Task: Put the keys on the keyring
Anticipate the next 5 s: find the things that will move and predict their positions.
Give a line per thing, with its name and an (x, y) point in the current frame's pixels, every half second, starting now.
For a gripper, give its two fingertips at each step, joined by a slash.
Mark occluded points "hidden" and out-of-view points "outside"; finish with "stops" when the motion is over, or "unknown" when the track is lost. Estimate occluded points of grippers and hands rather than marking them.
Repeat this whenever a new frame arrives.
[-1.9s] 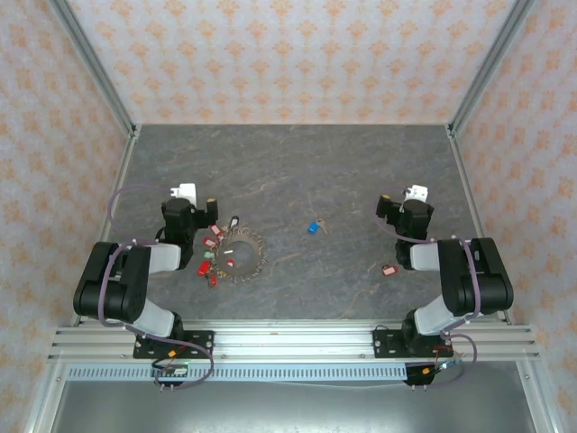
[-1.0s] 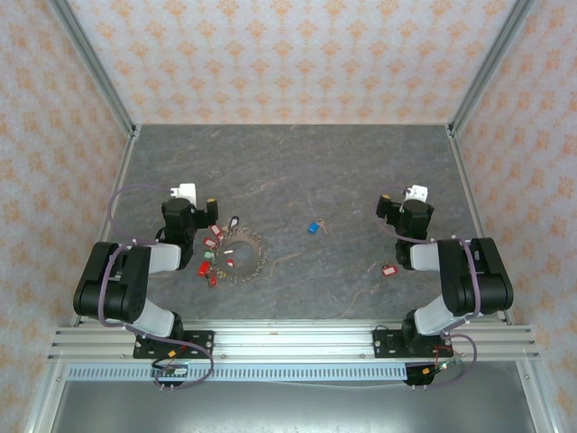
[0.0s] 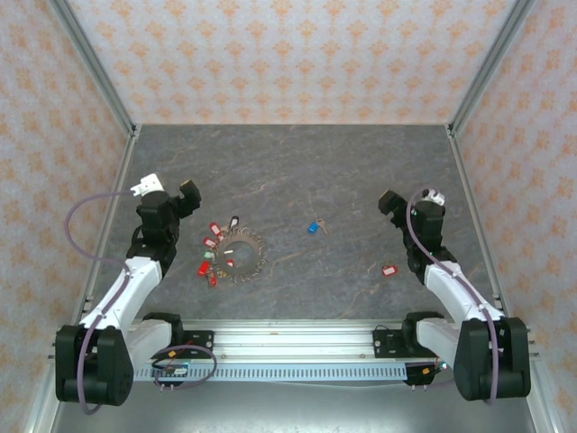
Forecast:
metal keyring disc with tagged keys: (237, 254) (237, 254) (237, 254) (237, 254) (237, 254) (249, 258) (273, 261) (283, 262) stops
robot's left gripper: (156, 198)/(186, 184) (185, 216)/(208, 201) (225, 231)/(248, 224) (241, 246)/(258, 244) (250, 259)/(263, 258) (265, 264)/(275, 263) (296, 260)/(304, 259) (260, 239)/(270, 237) (264, 253)/(266, 253) (265, 252)/(265, 252) (268, 247)/(268, 247)
robot's right gripper: (389, 194)/(413, 211) (370, 197)/(385, 214) (341, 205)/(350, 212) (324, 220)/(333, 225) (323, 228)/(332, 232) (320, 233)/(329, 238) (320, 241)/(328, 246) (309, 255)/(315, 258) (306, 254)/(312, 257) stops

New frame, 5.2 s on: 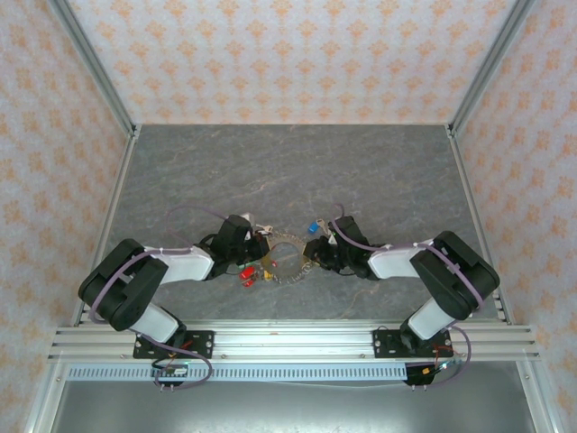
metal keyring disc with tagged keys: (282, 258) (280, 255) (278, 254) (277, 254) (275, 254) (273, 253) (273, 252) (274, 249) (276, 244) (278, 235) (279, 226)
robot's left gripper: (268, 247)/(268, 247) (266, 247)/(266, 247) (266, 248)/(266, 248) (265, 250)/(265, 250) (265, 249)/(265, 249) (263, 247)/(263, 247) (246, 244)/(252, 242) (251, 253)/(253, 252) (255, 249)/(256, 248) (235, 235)/(253, 228) (249, 227)/(262, 220)
robot's right gripper: (304, 252)/(308, 256) (302, 247)/(306, 251) (300, 244)/(304, 247) (300, 244)/(306, 249) (296, 245)/(302, 249) (300, 248)/(300, 248) (298, 245)/(298, 245) (296, 244)/(297, 244) (294, 244)/(295, 245) (302, 226)/(302, 226) (301, 222)/(301, 222)

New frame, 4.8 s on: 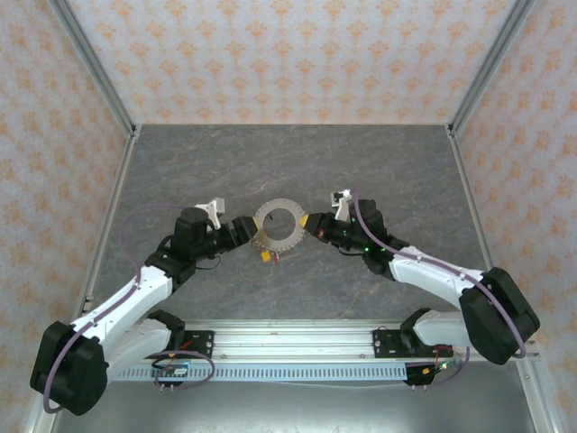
metal keyring disc with tagged keys: (279, 226) (279, 226) (276, 226) (274, 224) (272, 219) (266, 211) (269, 205) stops
robot's left gripper: (242, 232)/(257, 224) (251, 227)/(263, 219) (250, 226)/(262, 218) (257, 219)/(260, 217) (258, 213)/(259, 213) (247, 206)/(248, 206) (251, 200)/(251, 200) stops
robot's right gripper: (302, 221)/(302, 221) (301, 221)/(301, 221) (300, 220)/(300, 220) (297, 218)/(297, 218) (303, 211)/(309, 213) (312, 229)/(318, 223) (284, 248)/(286, 245) (281, 244)/(283, 241) (279, 240)/(281, 237) stops

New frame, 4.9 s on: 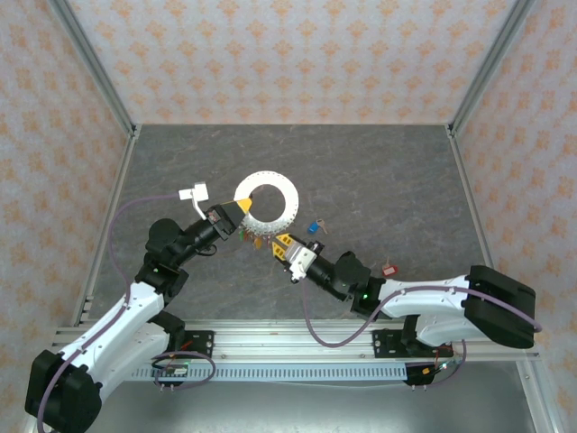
robot's right gripper: (275, 241)/(278, 236) (274, 241)/(278, 236) (273, 239)/(277, 234) (273, 238)/(279, 231) (277, 235)/(281, 229) (276, 233)/(279, 229) stops

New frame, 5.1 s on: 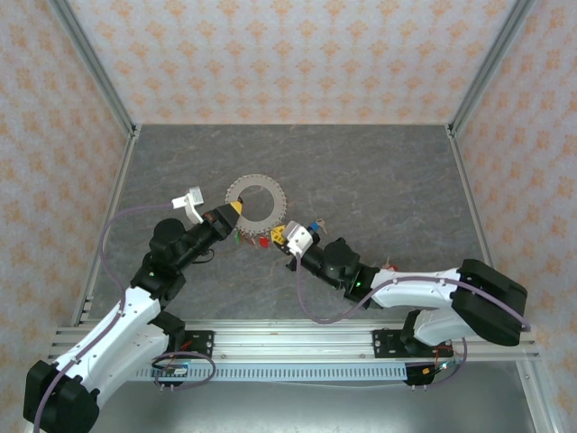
metal keyring disc with tagged keys: (256, 207) (253, 217) (264, 238) (296, 235) (293, 245) (289, 256) (291, 255) (292, 253) stops
robot's left gripper: (238, 206)/(240, 205) (236, 222)/(240, 219) (230, 251)/(238, 246) (228, 223)/(242, 218) (241, 204)/(257, 207) (255, 212)/(265, 220) (261, 229)/(268, 239) (281, 243)/(284, 252) (284, 242)/(286, 250) stops
robot's right gripper: (274, 230)/(274, 230) (273, 234)/(273, 234) (284, 242)/(284, 242) (299, 224)/(299, 224) (292, 247)/(292, 247) (292, 249)/(292, 249) (293, 248)/(293, 248) (293, 247)/(293, 247) (290, 247)/(290, 247) stops

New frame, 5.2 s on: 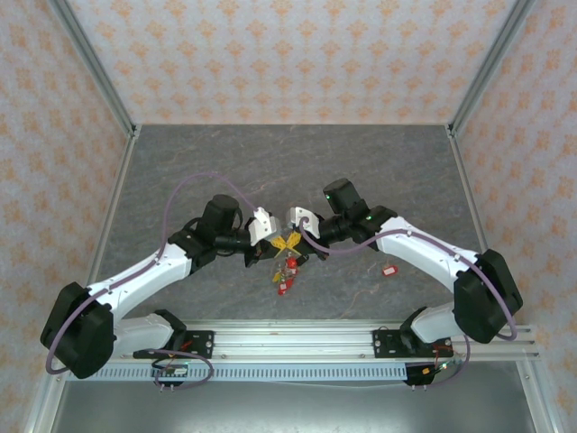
metal keyring disc with tagged keys: (289, 249) (289, 249) (289, 249) (288, 249) (288, 249) (285, 250) (280, 250) stops
key with red tag: (389, 269) (389, 269) (389, 269) (389, 269) (389, 269) (389, 269) (389, 269) (389, 269) (389, 269) (389, 270) (375, 267)
robot's left gripper: (286, 246)/(286, 247) (286, 245)/(286, 245) (285, 245)/(285, 246) (285, 243)/(286, 247) (285, 246)/(285, 246) (282, 242)/(282, 242) (277, 237)/(277, 237) stops
robot's right gripper: (288, 246)/(288, 246) (290, 245)/(290, 243) (290, 243)/(290, 243) (288, 243)/(288, 243) (288, 243)/(288, 243) (305, 234)/(308, 227) (377, 219)/(382, 220) (384, 251)/(391, 255) (380, 263)/(386, 266) (382, 268)/(386, 269) (369, 263)/(370, 264)

